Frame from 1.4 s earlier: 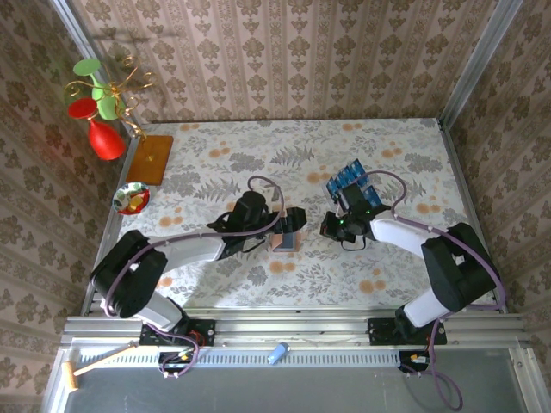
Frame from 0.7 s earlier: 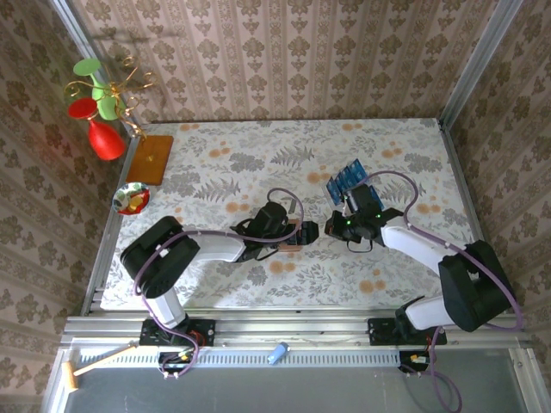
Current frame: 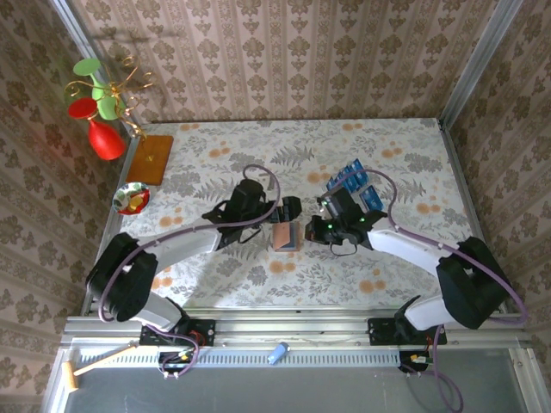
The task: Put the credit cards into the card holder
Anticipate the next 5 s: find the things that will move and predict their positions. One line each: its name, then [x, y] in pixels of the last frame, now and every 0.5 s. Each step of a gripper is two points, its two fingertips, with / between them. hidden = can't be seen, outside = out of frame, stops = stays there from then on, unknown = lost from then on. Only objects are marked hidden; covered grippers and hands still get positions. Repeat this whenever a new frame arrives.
robot's left gripper: [274, 205]/[298, 204] [239, 205]/[264, 198] [238, 213]/[264, 209] [250, 213]/[277, 215] [255, 219]/[282, 222] stops
robot's right gripper: [306, 234]/[307, 235] [279, 229]/[280, 229] [290, 240]/[291, 240] [290, 240]/[291, 240] [290, 240]/[291, 240] [297, 228]/[297, 228] [296, 232]/[297, 232] [307, 227]/[316, 228] [305, 224]/[312, 224] [309, 227]/[310, 227] [298, 224]/[299, 224]

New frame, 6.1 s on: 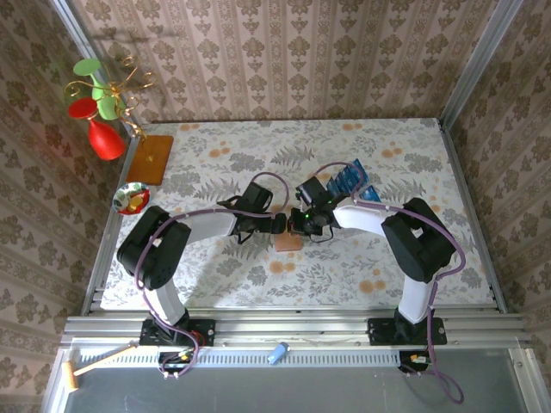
robot's left gripper: [252, 220]/[279, 223] [252, 220]/[279, 223] [252, 220]/[279, 223] [252, 220]/[279, 223] [252, 220]/[279, 223] [252, 220]/[279, 223] [250, 219]/[278, 222] [244, 222]/[271, 223] [244, 222]/[272, 223] [243, 227]/[271, 228] [245, 235]/[273, 236]

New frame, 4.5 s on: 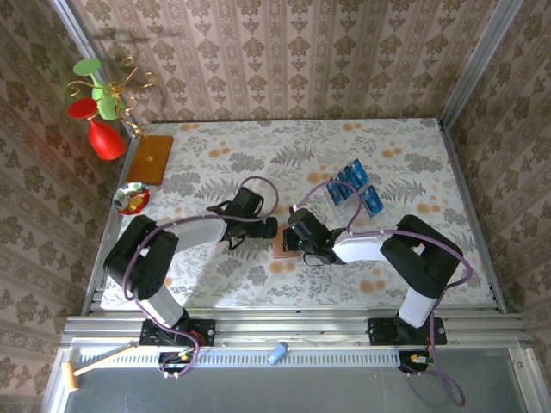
robot's left gripper: [243, 226]/[271, 228] [245, 235]/[273, 236] [245, 235]/[273, 237] [245, 235]/[273, 236] [244, 251]/[273, 255] [249, 255]/[277, 260] stops

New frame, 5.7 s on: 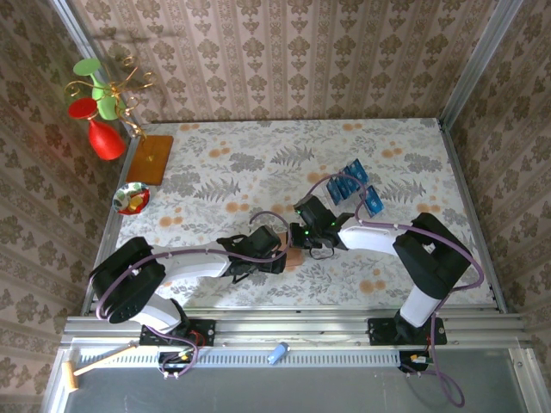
robot's left gripper: [249, 253]/[278, 259] [249, 253]/[278, 259] [249, 253]/[278, 259] [249, 253]/[278, 259] [249, 253]/[277, 258] [234, 241]/[263, 240] [214, 223]/[243, 218] [182, 192]/[212, 186] [153, 204]/[185, 199] [159, 205]/[190, 201] [167, 198]/[197, 198]
robot's right gripper: [288, 240]/[289, 240] [288, 242]/[288, 242] [288, 243]/[289, 243] [288, 244]/[289, 244] [288, 246]/[288, 245] [278, 245]/[283, 245] [272, 229]/[300, 228] [349, 167]/[379, 178] [410, 189]/[440, 205] [403, 195]/[432, 209] [380, 189]/[410, 194]

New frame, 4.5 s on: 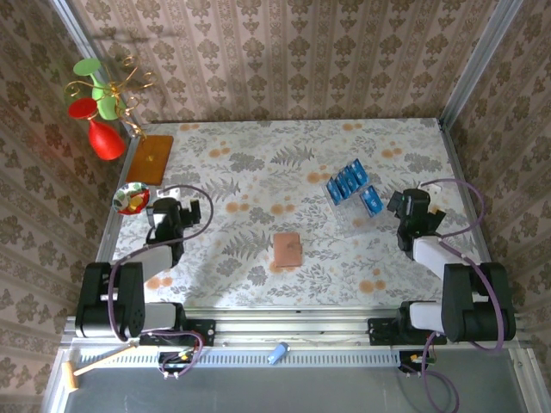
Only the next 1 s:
robot's left gripper: [159, 205]/[190, 201] [167, 198]/[197, 198] [167, 197]/[197, 197]
robot's right gripper: [403, 195]/[432, 209] [381, 188]/[410, 194] [374, 189]/[404, 192]

